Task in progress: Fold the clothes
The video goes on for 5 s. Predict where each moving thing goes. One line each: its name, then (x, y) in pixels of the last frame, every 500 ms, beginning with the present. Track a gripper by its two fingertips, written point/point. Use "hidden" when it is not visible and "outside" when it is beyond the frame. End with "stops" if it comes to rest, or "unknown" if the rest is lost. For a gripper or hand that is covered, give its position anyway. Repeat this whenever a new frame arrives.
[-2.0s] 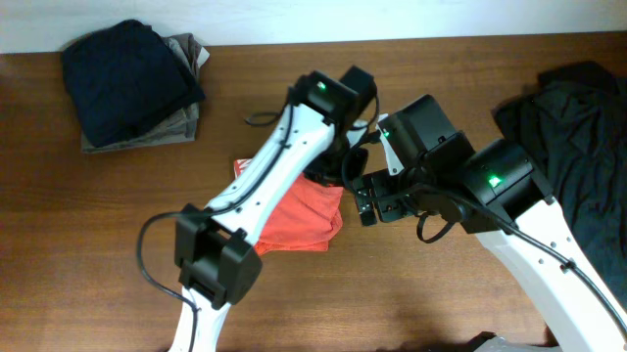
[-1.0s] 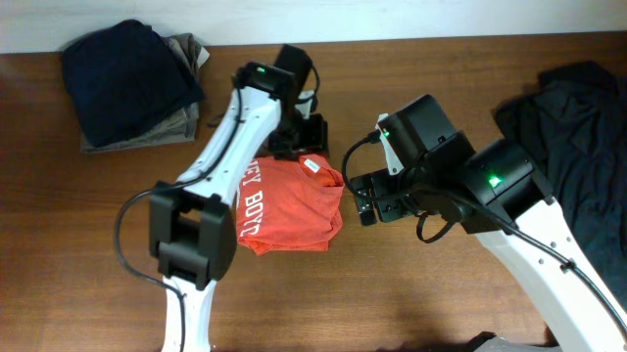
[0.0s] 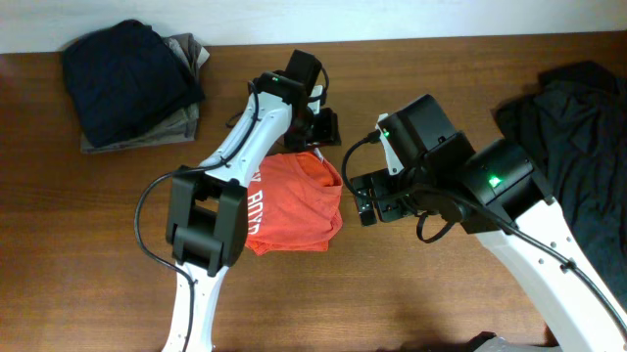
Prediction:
red shirt with white lettering: (288, 200) (288, 200) (288, 200) (288, 200) (289, 201) (292, 201) (284, 185) (261, 143) (239, 101) (187, 74) (164, 56)
robot's left gripper: (316, 146)/(340, 141) (340, 157)/(365, 157) (246, 140)/(292, 145) (206, 188)/(243, 181) (231, 218)/(262, 213) (239, 207)/(270, 204) (272, 202)/(286, 199) (278, 186)/(280, 185) (222, 99)/(225, 99) (166, 76)/(170, 76) (140, 56)/(144, 56)
robot's right gripper: (356, 198)/(410, 181) (358, 201)/(412, 185) (357, 199)/(411, 183) (354, 200)/(407, 184) (353, 200)/(406, 183) (353, 199)/(405, 183) (352, 199)/(405, 183) (353, 200)/(406, 184) (356, 204)/(409, 188) (360, 210)/(413, 194) (362, 210)/(415, 193)

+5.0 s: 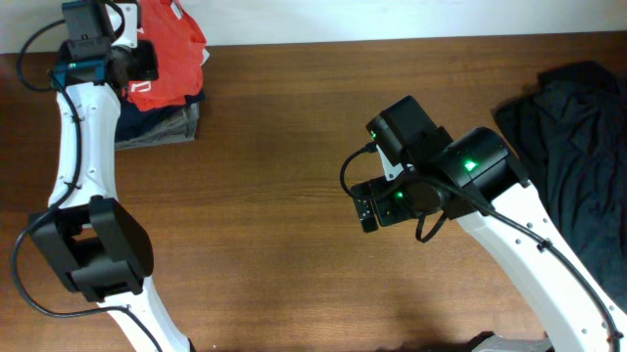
red shirt with white lettering: (164, 56) (156, 66) (136, 73) (130, 73) (129, 74) stops
robot's left gripper: (140, 56)/(144, 56) (128, 71)/(132, 71) (53, 95)/(98, 81) (72, 34)/(72, 34) (100, 58)/(100, 58) (107, 60)/(107, 60) (132, 20)/(132, 20) (149, 65)/(164, 61) (109, 4)/outside (142, 88)/(199, 92) (159, 226)/(224, 257)
robot's right gripper: (362, 210)/(415, 193) (363, 211)/(417, 194) (364, 212)/(418, 195) (364, 212)/(418, 195) (366, 215)/(420, 198) (366, 215)/(419, 198) (361, 213)/(414, 197) (363, 216)/(415, 200) (374, 210)/(430, 199) (448, 256)/(512, 250) (479, 304)/(530, 297)

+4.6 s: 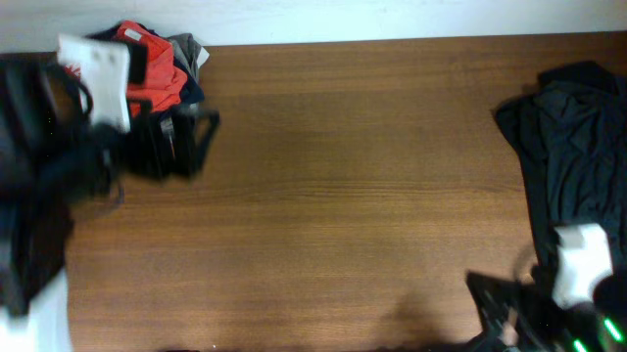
robot's left gripper: (151, 112)/(213, 124) (164, 247)/(226, 278) (191, 266)/(243, 289) stops
robot's right gripper: (466, 274)/(529, 267) (473, 301)/(522, 294) (465, 276)/(513, 273) (466, 276)/(515, 273) (468, 277)/(517, 275) (482, 235)/(538, 246) (459, 229)/(515, 229) (440, 213)/(495, 204) (443, 213)/(493, 210) stops

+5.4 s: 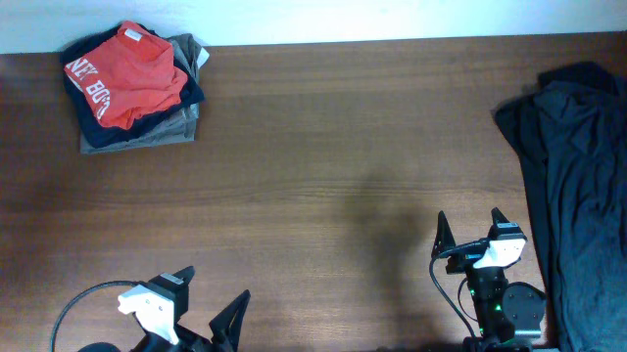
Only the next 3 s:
robot's left gripper: (192, 267)/(243, 288) (180, 226)/(230, 235) (160, 218)/(211, 217) (162, 224)/(215, 224) stops

